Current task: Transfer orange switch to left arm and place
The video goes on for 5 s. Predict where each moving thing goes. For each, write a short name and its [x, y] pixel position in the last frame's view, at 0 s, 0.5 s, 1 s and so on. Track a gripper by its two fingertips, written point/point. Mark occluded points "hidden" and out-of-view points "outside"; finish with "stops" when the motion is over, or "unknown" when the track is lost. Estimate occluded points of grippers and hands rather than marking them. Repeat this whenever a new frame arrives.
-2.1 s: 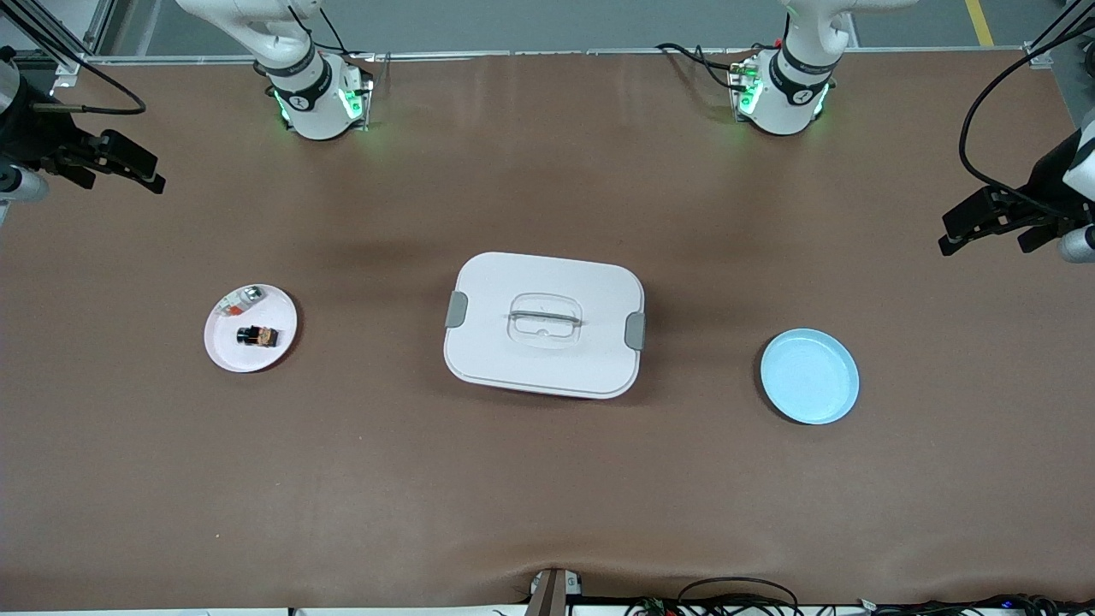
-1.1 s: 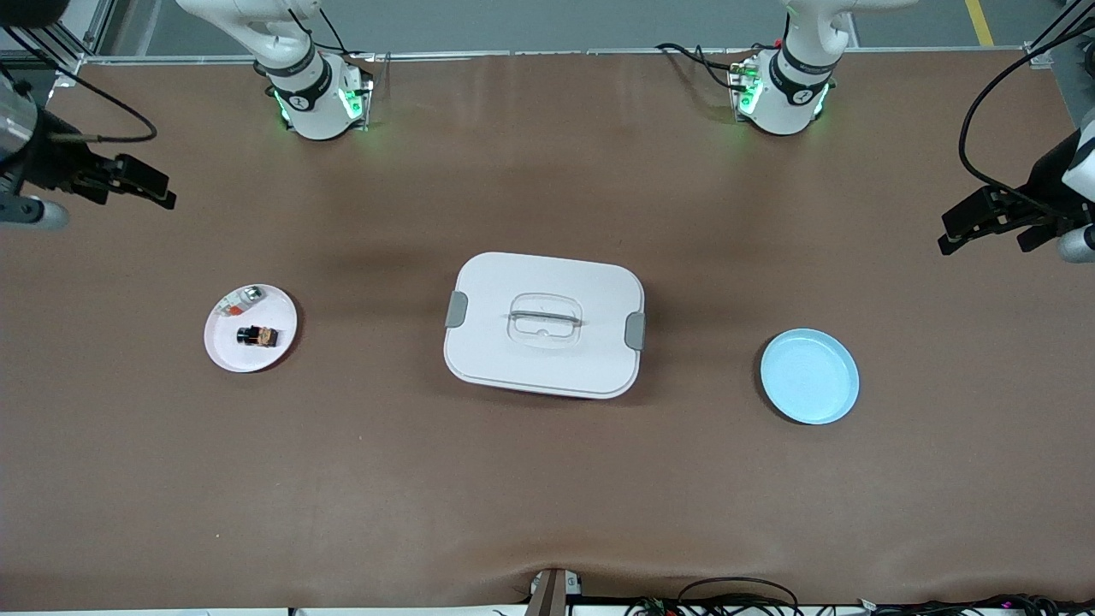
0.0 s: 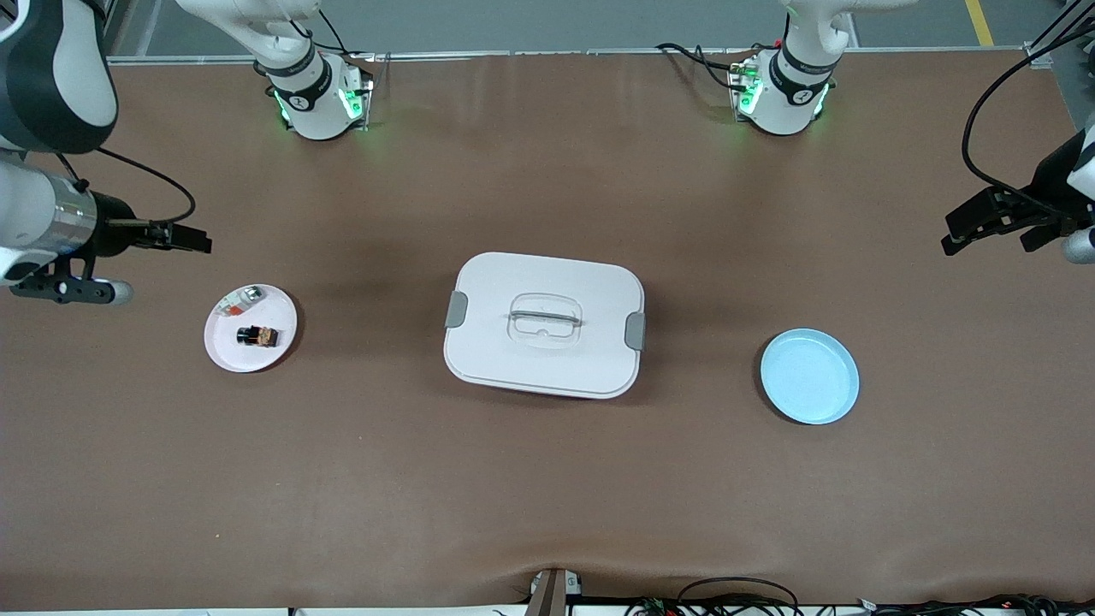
robot's right gripper: [151, 243]/[208, 248] [152, 269]/[206, 275] [182, 294]/[231, 301] [206, 321]/[252, 328] [216, 335]/[260, 342] [227, 336]/[270, 342] [232, 337]/[274, 343] [229, 339]/[271, 343] [238, 333]/[279, 337] stops

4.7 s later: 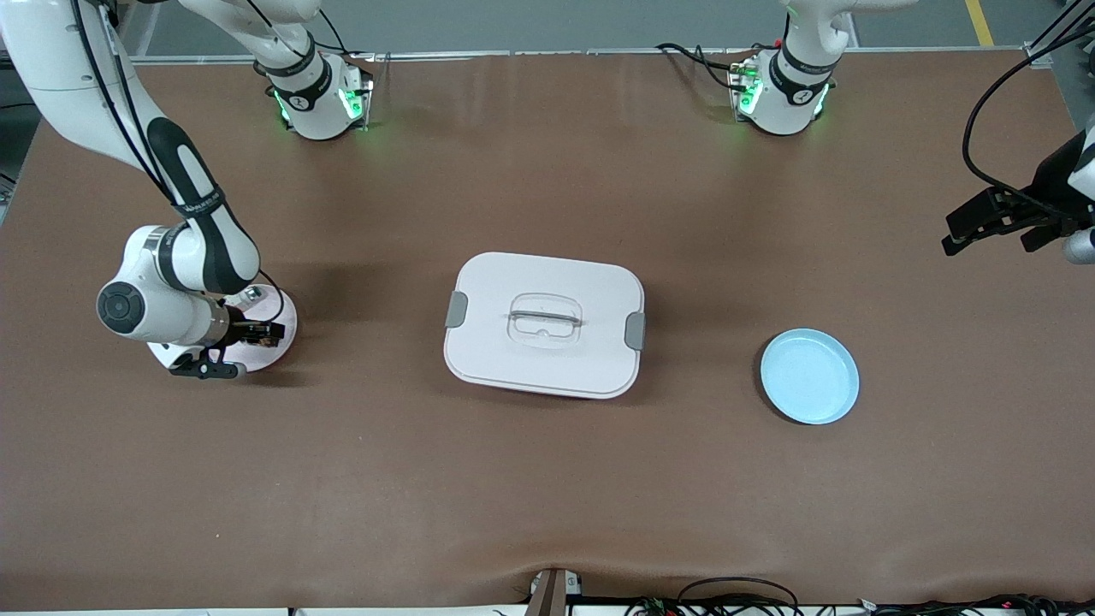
orange and black switch: [257, 337] [255, 335] [258, 332] [310, 321] [363, 310] [420, 302] [479, 294] [544, 284] [613, 274] [643, 270] [660, 270]
robot's left gripper: [949, 249]/[1021, 246] [949, 249]/[1021, 246] [949, 249]/[1021, 246] [944, 248]/[1017, 246] [892, 229]/[965, 235] [833, 204]/[896, 222] [789, 197]/[839, 222] [747, 228]/[788, 251] [719, 264]/[757, 279] [693, 283]/[729, 295] [671, 298]/[707, 310]
robot's right gripper: [245, 331]/[277, 333] [235, 330]/[267, 332] [239, 320]/[272, 326] [279, 302]/[310, 315] [348, 288]/[376, 308] [398, 278]/[424, 303] [476, 268]/[497, 300] [552, 258]/[566, 296] [618, 251]/[625, 294] [655, 256]/[656, 301] [675, 254]/[672, 301]

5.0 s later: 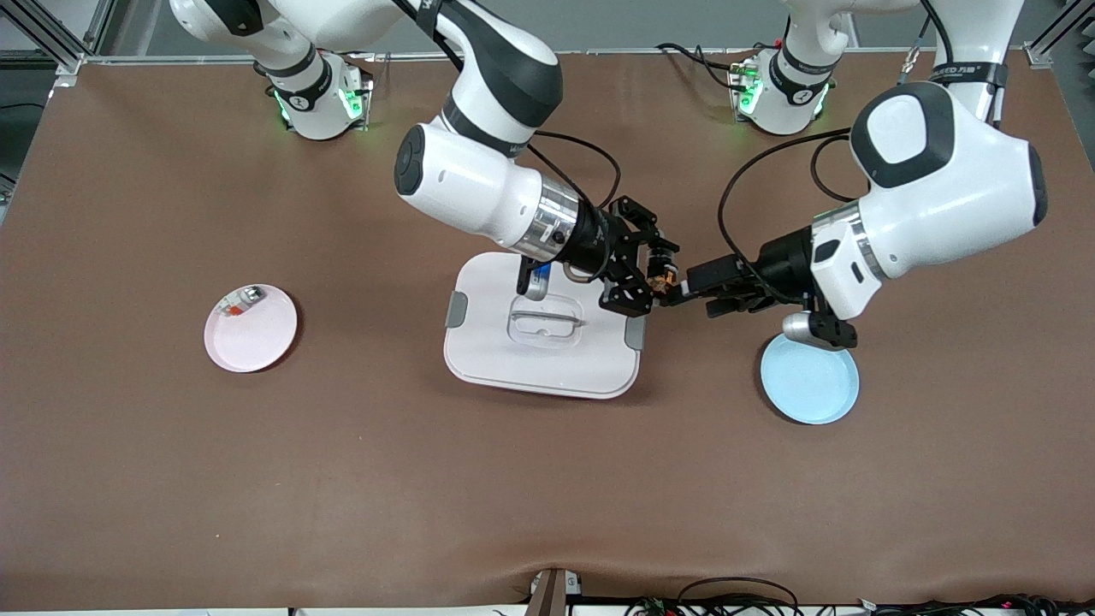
orange and black switch: [660, 270] [667, 277] [671, 283] [675, 288] [681, 293] [687, 297] [704, 297] [730, 291] [759, 287] [778, 284] [787, 280]
robot's left gripper: [671, 298]/[707, 310] [658, 281]/[696, 302] [655, 268]/[692, 295] [658, 277]/[675, 290] [663, 280]/[677, 290] [669, 283]/[683, 294] [693, 282]/[708, 293] [717, 277]/[735, 286] [742, 275]/[762, 278] [756, 282]/[776, 276] [770, 288]/[786, 277]
robot's right gripper: [675, 254]/[672, 301] [688, 258]/[684, 305] [689, 261]/[684, 308] [693, 263]/[687, 310] [697, 265]/[691, 312] [694, 256]/[686, 317] [667, 272]/[661, 334] [597, 267]/[614, 322] [493, 256]/[534, 293] [398, 254]/[454, 271] [296, 254]/[359, 254]

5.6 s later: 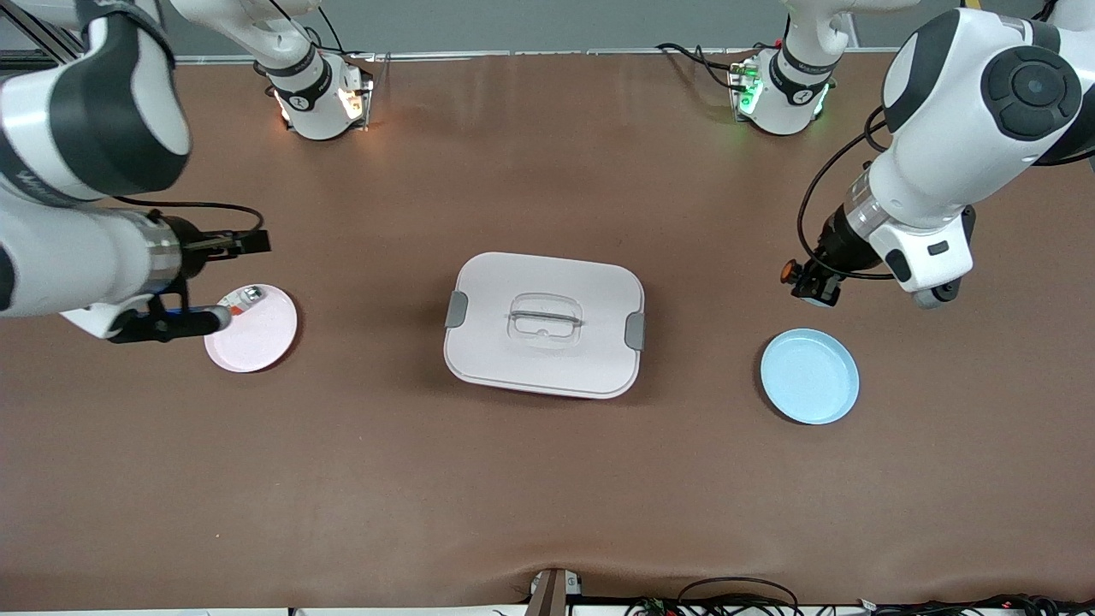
orange and black switch: [797, 275] [816, 290] [836, 304] [850, 320] [839, 345] [830, 362] [819, 369] stops
robot's left gripper: [799, 294]/[805, 274] [840, 304]/[843, 283] [856, 313]/[857, 292] [859, 335]/[860, 316] [844, 357]/[844, 339] [837, 375]/[836, 357] [822, 381]/[821, 365] [816, 378]/[815, 362] stops
robot's right gripper: [198, 248]/[263, 241] [179, 244]/[242, 239] [149, 248]/[213, 248] [127, 252]/[190, 255] [117, 263]/[180, 267] [110, 260]/[173, 266] [101, 261]/[165, 267] [97, 256]/[162, 261] [91, 236]/[158, 241] [89, 237]/[156, 242] [98, 234]/[164, 239]

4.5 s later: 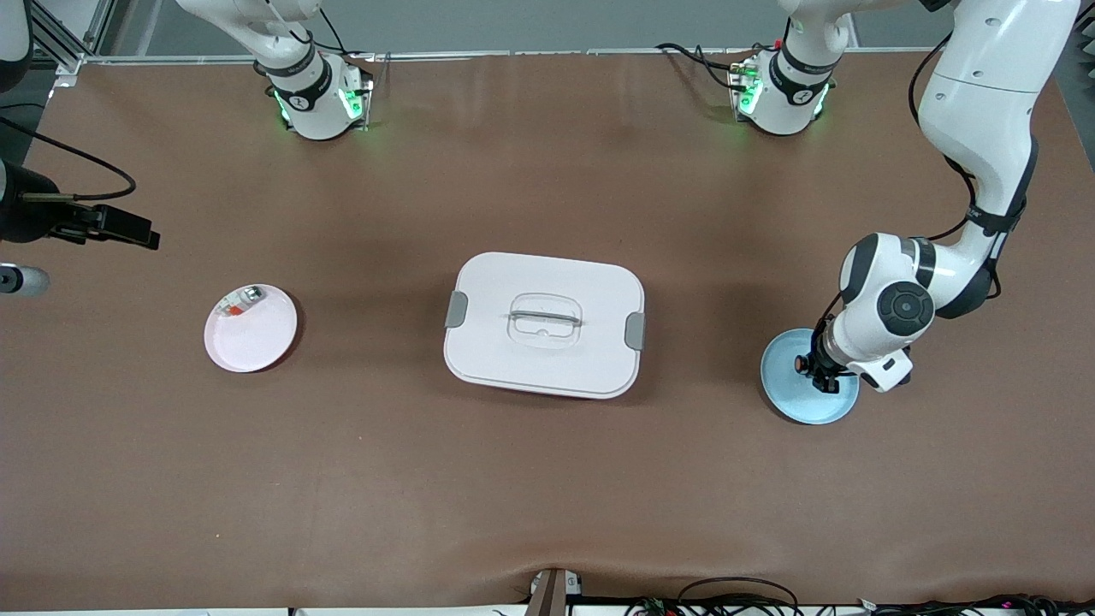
robot's left gripper: [812, 374]/[811, 358] [813, 379]/[812, 354] [829, 396]/[829, 351] [834, 376]/[861, 339] [827, 362]/[868, 339] [813, 353]/[861, 348] [823, 360]/[870, 358] [852, 367]/[903, 364] [878, 338]/[936, 334] [911, 317]/[974, 312] [936, 291]/[1003, 286]
robot's right gripper: [89, 237]/[156, 242] [98, 234]/[164, 239] [110, 221]/[174, 225] [110, 211]/[173, 215] [111, 207]/[175, 212] [112, 205]/[175, 210] [102, 204]/[165, 210] stops

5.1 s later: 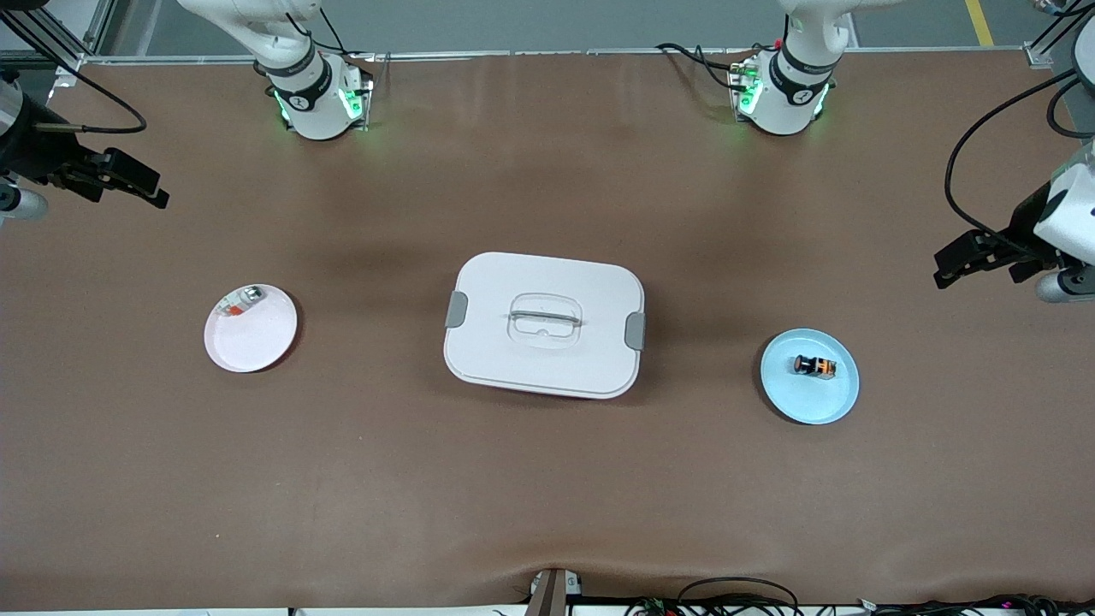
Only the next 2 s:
robot's left gripper: [941, 283]/[1010, 277] [954, 260]/[1026, 254] [951, 241]/[1026, 236] [947, 230]/[1020, 226] [942, 219]/[1014, 216]

